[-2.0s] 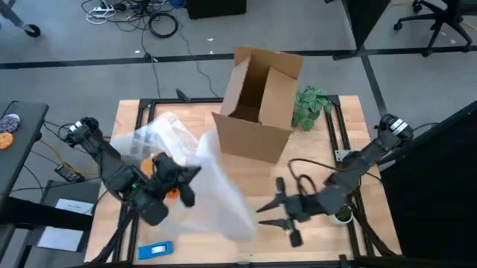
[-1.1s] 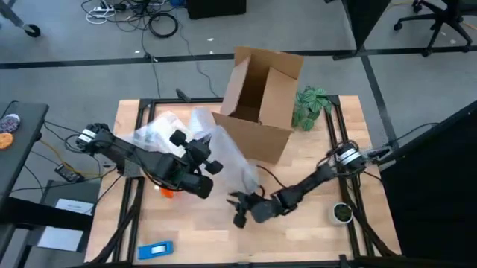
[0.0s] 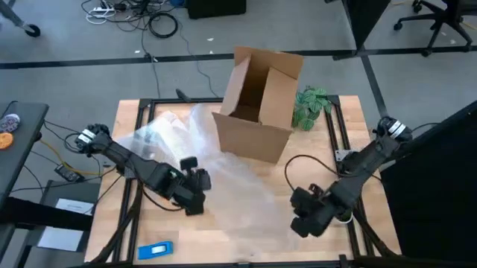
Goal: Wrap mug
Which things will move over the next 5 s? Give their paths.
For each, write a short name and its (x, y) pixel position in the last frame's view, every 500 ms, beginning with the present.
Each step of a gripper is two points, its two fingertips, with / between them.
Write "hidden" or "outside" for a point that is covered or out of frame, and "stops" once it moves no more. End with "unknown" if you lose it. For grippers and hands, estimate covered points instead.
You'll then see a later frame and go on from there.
bubble wrap sheet: (237, 190) (236, 195) (243, 199) (248, 198) (248, 197) (249, 198) (249, 198) (249, 198) (248, 198) (244, 198) (239, 198)
orange mug: hidden (170, 188) hidden (170, 188) hidden hidden hidden (171, 185) (173, 183) (184, 181) (201, 189)
left gripper: (206, 177)/(208, 181) (209, 201)/(212, 216) (207, 182)/(208, 197) (224, 176)/(229, 190) (215, 178)/(221, 192) (198, 178)/(205, 192) (181, 179)/(189, 192) (175, 181)/(184, 191) (176, 184)/(183, 191) (184, 186)/(189, 191) (197, 193)/(201, 197)
right gripper: (292, 210)/(291, 214) (266, 238)/(265, 241) (266, 223)/(265, 227) (276, 213)/(274, 224) (273, 206)/(271, 219) (268, 198)/(267, 212) (263, 191)/(263, 205) (261, 190)/(261, 204) (247, 192)/(247, 205) (225, 196)/(226, 209) (241, 204)/(241, 218)

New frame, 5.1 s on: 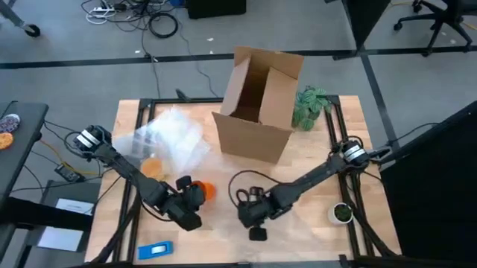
orange mug: (203, 191) (195, 183) (214, 177) hidden hidden hidden hidden hidden hidden (221, 181) (221, 181)
left gripper: (198, 194)/(203, 199) (190, 186)/(195, 191) (208, 180)/(212, 185) (217, 182)/(219, 187) (218, 182)/(220, 188) (220, 181)/(219, 192) (221, 179)/(220, 193) (219, 180)/(218, 194) (207, 186)/(207, 202) (195, 193)/(196, 209) (206, 207)/(207, 217)
right gripper: (245, 205)/(245, 220) (258, 208)/(258, 221) (257, 213)/(257, 225) (257, 213)/(257, 226) (258, 215)/(258, 228) (259, 216)/(259, 229) (258, 215)/(258, 228) (258, 217)/(259, 229) (262, 224)/(263, 237) (265, 232)/(267, 245) (275, 239)/(276, 249)

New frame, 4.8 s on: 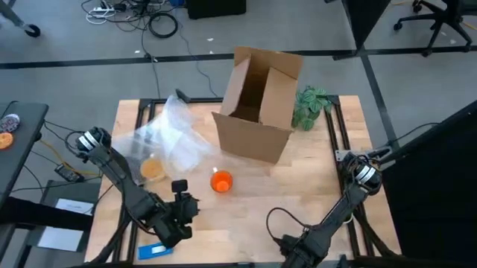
bubble wrap sheet: (233, 194) (232, 193) (228, 191) (227, 190) (224, 188) (210, 180) (203, 171) (203, 166) stops
left gripper: (199, 199)/(200, 211) (216, 217)/(216, 227) (217, 215)/(217, 225) (219, 215)/(219, 225) (218, 214)/(218, 225) (196, 210)/(199, 220) (186, 209)/(191, 218) (193, 202)/(198, 211) (197, 190)/(202, 198) (198, 187)/(203, 196) (185, 188)/(190, 198)
right gripper: (279, 243)/(281, 256) (268, 232)/(269, 238) (253, 225)/(253, 229) (256, 224)/(256, 228) (254, 222)/(254, 226) (238, 206)/(238, 210) (221, 189)/(221, 193) (217, 177)/(217, 181) (217, 170)/(217, 174) (215, 168)/(213, 178) (214, 168)/(211, 179)

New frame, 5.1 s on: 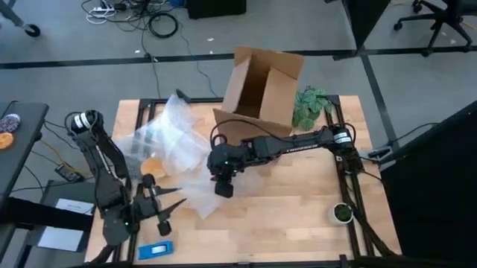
left gripper: (182, 188)/(187, 198) (186, 187)/(190, 197) (193, 183)/(196, 193) (199, 176)/(202, 185) (203, 172)/(207, 180) (201, 177)/(207, 185) (197, 182)/(201, 191) (192, 179)/(196, 187) stops
right gripper: (214, 168)/(211, 179) (214, 172)/(212, 184) (216, 181)/(213, 193) (222, 198)/(220, 211) (225, 207)/(224, 220) (217, 182)/(216, 193) (217, 179)/(216, 189) (211, 177)/(209, 187) (206, 174)/(203, 185) (211, 177)/(208, 188) (215, 179)/(212, 190)

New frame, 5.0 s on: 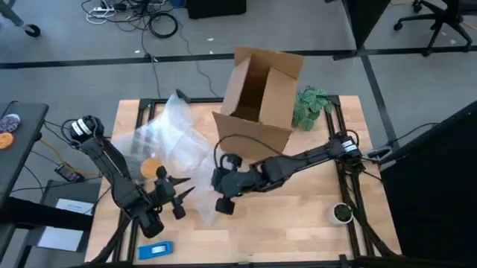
bubble wrap sheet: (203, 165) (203, 165) (203, 165) (203, 165) (203, 165) (203, 165) (203, 166) (207, 169) (213, 172) (217, 175) (218, 176)
left gripper: (192, 178)/(195, 187) (191, 179)/(195, 188) (192, 183)/(197, 193) (195, 178)/(199, 187) (200, 176)/(204, 184) (195, 172)/(198, 181) (200, 175)/(203, 184) (212, 179)/(215, 187) (220, 181)/(222, 190) (228, 184)/(229, 192) (234, 186)/(236, 194)
right gripper: (215, 179)/(212, 190) (215, 182)/(214, 191) (216, 179)/(215, 185) (216, 180)/(215, 185) (220, 179)/(219, 182) (224, 176)/(223, 180) (225, 173)/(224, 177) (228, 174)/(227, 177) (234, 179)/(233, 183) (239, 184)/(238, 187) (238, 186)/(238, 190)

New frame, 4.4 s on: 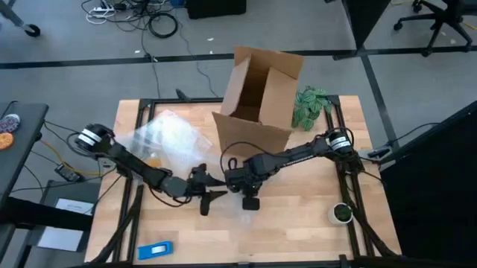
left gripper: (227, 184)/(228, 192) (233, 185)/(234, 194) (239, 187)/(240, 196) (233, 186)/(234, 195) (218, 185)/(220, 193) (219, 186)/(221, 194) (230, 187)/(233, 196) (240, 187)/(242, 196) stops
right gripper: (239, 183)/(238, 187) (239, 185)/(238, 189) (238, 187)/(237, 192) (238, 188)/(237, 193) (239, 188)/(238, 192) (240, 189)/(239, 193) (241, 190)/(241, 194) (241, 188)/(240, 196) (244, 181)/(242, 198) (240, 181)/(239, 200) (241, 188)/(241, 202)

